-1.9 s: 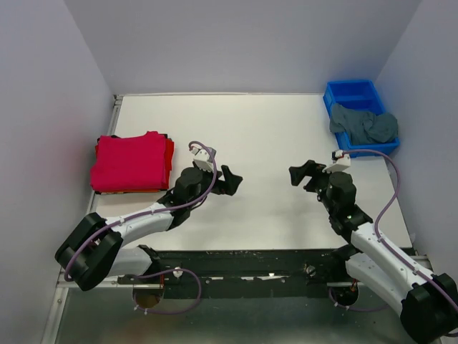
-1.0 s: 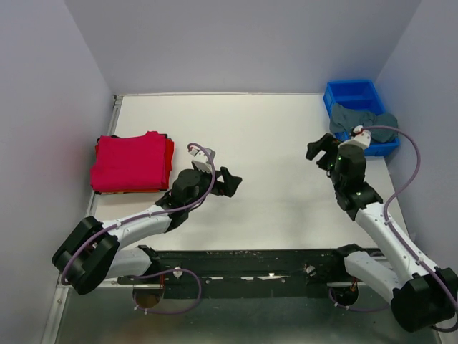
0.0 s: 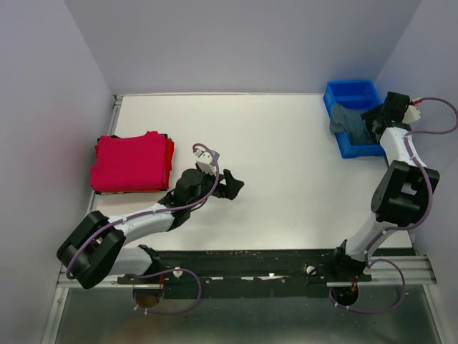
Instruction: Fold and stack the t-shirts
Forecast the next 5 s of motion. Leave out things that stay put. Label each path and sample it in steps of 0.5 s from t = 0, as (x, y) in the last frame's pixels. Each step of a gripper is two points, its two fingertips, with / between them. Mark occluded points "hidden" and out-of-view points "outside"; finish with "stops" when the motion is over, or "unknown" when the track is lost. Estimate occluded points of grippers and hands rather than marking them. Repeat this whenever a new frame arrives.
grey-blue t-shirt: (364, 125) (358, 127) (326, 138) (294, 148) (279, 178) (274, 180) (273, 180) (272, 180) (272, 180) (267, 180) (264, 168)
robot's left gripper: (226, 176)/(243, 182) (226, 176)/(243, 182) (226, 175)/(243, 181) (225, 174)/(242, 180) (219, 174)/(238, 177) (197, 166)/(214, 160) (197, 167)/(210, 161) (199, 163)/(209, 159) (205, 159)/(205, 159) (196, 164)/(196, 164) (187, 147)/(187, 147)
robot's right gripper: (365, 119)/(373, 133) (369, 137)/(369, 137) (365, 93)/(365, 93) (338, 90)/(342, 91) (313, 161)/(328, 167) (306, 186)/(317, 193) (300, 200)/(311, 207) (301, 199)/(303, 201) (300, 198)/(304, 200) (295, 201)/(295, 201) (324, 144)/(324, 144)

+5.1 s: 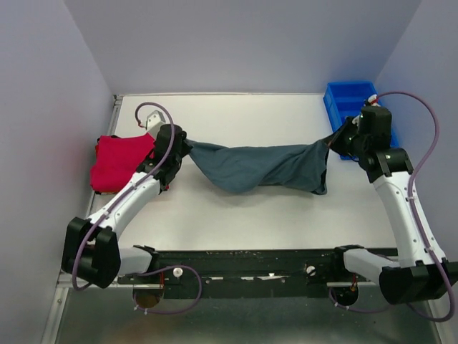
grey-blue t-shirt: (263, 166) (263, 163) (263, 174) (262, 181) (261, 181) (261, 181) (261, 181) (258, 181) (257, 179) (262, 163) (290, 129)
robot's left gripper: (185, 140)/(185, 140) (158, 133)/(158, 133) (158, 110)/(158, 110) (174, 135)/(174, 135) (173, 138)/(173, 138) (172, 135)/(172, 135) (172, 136)/(172, 136) (172, 135)/(172, 135) (172, 135)/(172, 135) (170, 88)/(170, 88) (142, 73)/(142, 73)
robot's right gripper: (326, 140)/(326, 140) (338, 131)/(338, 131) (324, 96)/(333, 102) (299, 167)/(306, 172) (296, 194)/(302, 198) (292, 198)/(298, 202) (290, 205)/(290, 205) (290, 193)/(290, 193) (290, 189)/(290, 189) (325, 80)/(325, 80) (385, 62)/(385, 62)

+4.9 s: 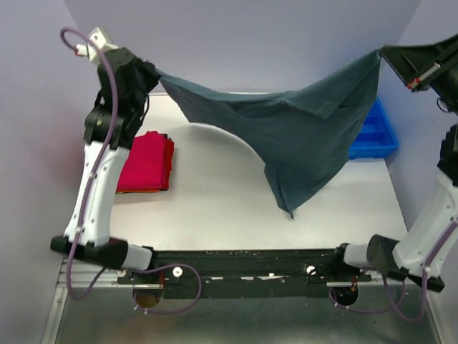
grey-blue t-shirt: (295, 126) (268, 141) (260, 116) (278, 78) (260, 138) (260, 157) (262, 157) (263, 155) (263, 153) stops
robot's left gripper: (150, 64)/(150, 64) (142, 49)/(142, 49) (163, 45)/(163, 45) (163, 58)/(163, 58) (175, 161)/(175, 161) (174, 167)/(174, 167) (180, 149)/(180, 149) (182, 145)/(182, 145) (183, 140)/(183, 140) (182, 143)/(182, 143) (180, 145)/(180, 145)
robot's right gripper: (382, 49)/(382, 49) (383, 50)/(383, 50) (365, 8)/(365, 8) (370, 44)/(370, 44) (326, 166)/(326, 166) (329, 176)/(329, 176) (333, 163)/(333, 163) (333, 154)/(333, 154) (329, 142)/(329, 142) (330, 132)/(330, 132) (329, 131)/(329, 131)

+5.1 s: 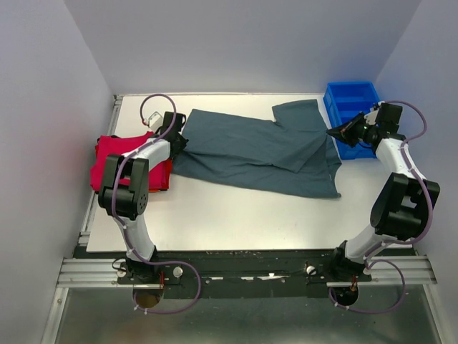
robot's left gripper: (180, 146)/(180, 146) (183, 141)/(183, 141) (177, 149)/(187, 140) (175, 172)/(185, 162) (174, 173)/(183, 163) (173, 173)/(182, 163) (172, 173)/(181, 163) (172, 173)/(181, 163) (173, 175)/(181, 166) (180, 174)/(180, 174) (177, 172)/(177, 172)
robot's right gripper: (328, 132)/(328, 132) (330, 131)/(330, 131) (329, 146)/(335, 154) (329, 188)/(332, 195) (329, 194)/(331, 201) (331, 194)/(334, 202) (330, 191)/(333, 198) (332, 198)/(332, 198) (338, 193)/(338, 193) (339, 192)/(339, 192) (342, 187)/(342, 187)

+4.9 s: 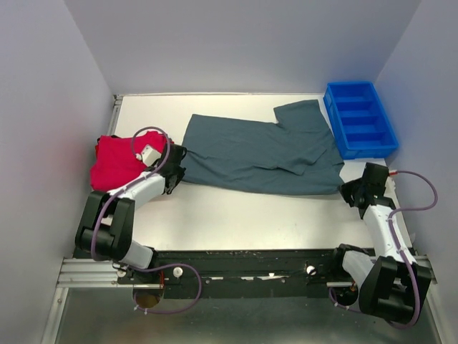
grey-blue t-shirt: (266, 152) (263, 149) (261, 142) (259, 140) (268, 79) (257, 108) (255, 141) (255, 159) (256, 168) stops
robot's left gripper: (178, 174)/(178, 174) (174, 171)/(174, 171) (149, 119)/(149, 119) (135, 79)/(135, 79) (146, 47)/(146, 47) (165, 117)/(165, 117) (174, 167)/(174, 167) (168, 187)/(168, 187) (166, 206)/(177, 195) (165, 159)/(180, 151) (178, 125)/(189, 120)
robot's right gripper: (341, 189)/(341, 189) (343, 179)/(343, 179) (366, 134)/(366, 134) (377, 85)/(377, 85) (377, 24)/(377, 24) (342, 108)/(342, 108) (330, 169)/(330, 169) (337, 196)/(337, 196) (345, 194)/(352, 210) (330, 151)/(340, 161) (315, 129)/(326, 137)

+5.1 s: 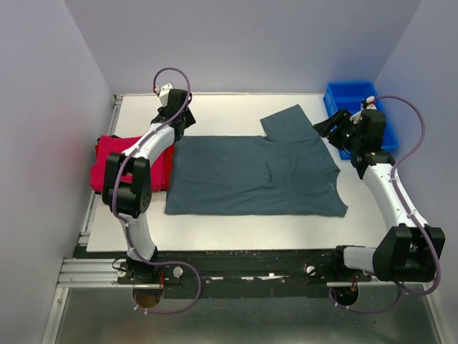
robot's left gripper: (177, 124)/(187, 119) (178, 135)/(187, 131) (173, 137)/(178, 134) (175, 137)/(180, 134) (179, 136)/(183, 133) (180, 135)/(184, 133) (183, 134)/(184, 133) (183, 134)/(183, 134) (176, 138)/(185, 133) (179, 137)/(183, 135) (180, 136)/(180, 136)
robot's right gripper: (315, 126)/(325, 134) (313, 123)/(323, 130) (308, 122)/(318, 129) (305, 110)/(316, 116) (304, 112)/(315, 118) (304, 128)/(315, 134) (309, 132)/(309, 132) (305, 129)/(315, 135) (309, 119)/(326, 128) (307, 130)/(322, 137) (311, 130)/(313, 131)

